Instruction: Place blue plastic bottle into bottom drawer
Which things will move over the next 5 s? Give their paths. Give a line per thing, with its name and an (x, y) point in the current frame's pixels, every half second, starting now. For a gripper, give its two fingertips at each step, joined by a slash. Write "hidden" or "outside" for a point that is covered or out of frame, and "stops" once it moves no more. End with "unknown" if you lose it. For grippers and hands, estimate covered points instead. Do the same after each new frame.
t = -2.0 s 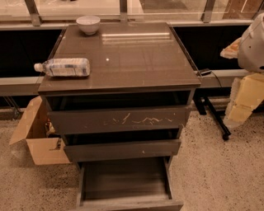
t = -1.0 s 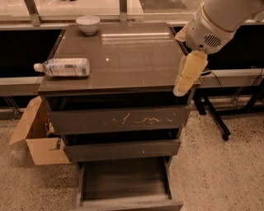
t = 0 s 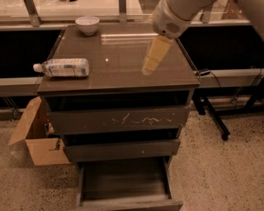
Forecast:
robot gripper with yellow fingers: (146, 73)/(149, 19) (127, 68)/(129, 21) (116, 71)/(118, 28) (107, 73)/(113, 31) (96, 71)/(103, 31) (84, 69)/(90, 31) (80, 68)/(86, 30) (67, 72)/(73, 35) (59, 77)/(64, 40) (57, 77)/(61, 51) (55, 72)/(55, 57)

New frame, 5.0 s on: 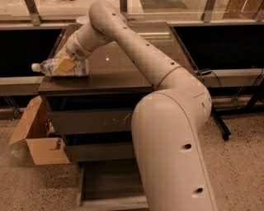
clear plastic bottle with blue label: (63, 68) (60, 62) (58, 56) (56, 54) (55, 60) (54, 71) (51, 89) (49, 96) (46, 114) (44, 132) (51, 149)
robot gripper with yellow fingers: (55, 72)/(55, 57) (53, 67)/(53, 51) (51, 62)/(51, 44) (49, 60)/(49, 41) (47, 67)/(47, 46) (45, 78)/(45, 55) (42, 97)/(43, 75) (40, 104)/(41, 81) (37, 123)/(39, 99) (35, 141)/(38, 117) (43, 158)/(45, 134)

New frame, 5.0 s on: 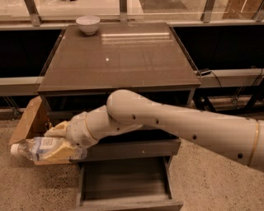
clear plastic bottle with blue label: (51, 149) (72, 168) (78, 171) (90, 167) (94, 166) (98, 174) (103, 181) (108, 184) (112, 184) (115, 184) hidden
robot gripper with yellow fingers: (43, 158)/(45, 134) (64, 177)/(68, 154) (71, 180)/(75, 158) (85, 174)/(87, 154) (89, 173)/(92, 155) (93, 181)/(96, 163) (98, 187)/(101, 171) (104, 189)/(107, 173) (107, 188)/(112, 174) (110, 189)/(117, 174) (111, 194)/(122, 171)

